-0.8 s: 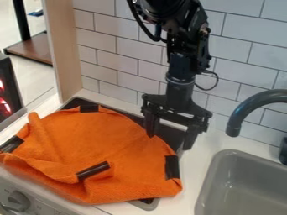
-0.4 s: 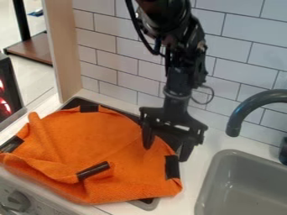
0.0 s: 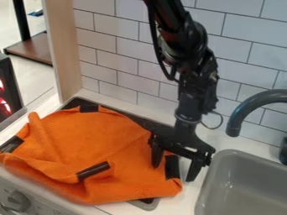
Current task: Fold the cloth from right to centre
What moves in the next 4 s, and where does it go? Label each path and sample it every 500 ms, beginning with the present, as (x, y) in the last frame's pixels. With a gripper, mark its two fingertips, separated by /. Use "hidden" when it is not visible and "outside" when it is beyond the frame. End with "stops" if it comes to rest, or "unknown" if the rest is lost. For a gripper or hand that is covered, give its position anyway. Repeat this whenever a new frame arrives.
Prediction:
orange cloth: (92, 156) (92, 156) (93, 156) (91, 156) (80, 152) (74, 151) (72, 151) (71, 150) (70, 149)
black robot gripper: (155, 167)/(188, 181) (162, 171)/(176, 177) (169, 166)/(177, 170) (163, 152)/(170, 156) (119, 131)/(126, 133) (88, 138)/(94, 142) (77, 138)/(89, 143) (71, 136)/(89, 142) (67, 134)/(90, 142)

